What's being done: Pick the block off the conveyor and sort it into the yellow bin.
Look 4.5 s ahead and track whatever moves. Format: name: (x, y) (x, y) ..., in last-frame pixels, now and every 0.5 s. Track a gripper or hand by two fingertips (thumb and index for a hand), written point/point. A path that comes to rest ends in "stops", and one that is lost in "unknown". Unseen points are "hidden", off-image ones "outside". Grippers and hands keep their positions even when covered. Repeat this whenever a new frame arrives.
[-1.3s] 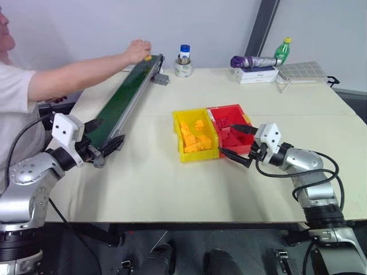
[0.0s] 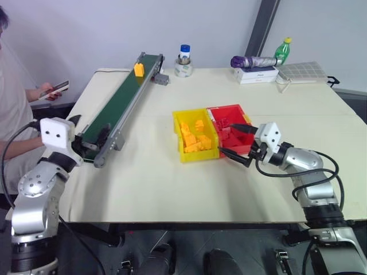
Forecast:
yellow toy block: (139, 70) (136, 76) (131, 83) (126, 90) (120, 98) (113, 107) (110, 107) (182, 105) (185, 122) (190, 128)
left gripper: (81, 115)/(109, 124) (65, 133)/(97, 134) (71, 135)/(102, 136) (79, 128)/(109, 130) (88, 117)/(115, 120) (95, 115)/(115, 117) (102, 106)/(118, 107) (175, 101)/(192, 106) (152, 97)/(172, 108) (130, 109)/(151, 123)
hand on the left: (54, 88)/(61, 93) (59, 86)/(62, 95) (60, 84)/(63, 95) (60, 82)/(63, 95) (59, 83)/(62, 96) (59, 83)/(62, 96) (60, 82)/(63, 95) (54, 85)/(57, 98) (51, 87)/(54, 100) (54, 86)/(58, 99)
hand on the right: (60, 131)/(67, 129) (58, 123)/(66, 120) (57, 123)/(66, 120) (57, 124)/(65, 121) (55, 126)/(63, 123) (56, 125)/(64, 122) (58, 124)/(67, 120) (53, 127)/(60, 123) stops

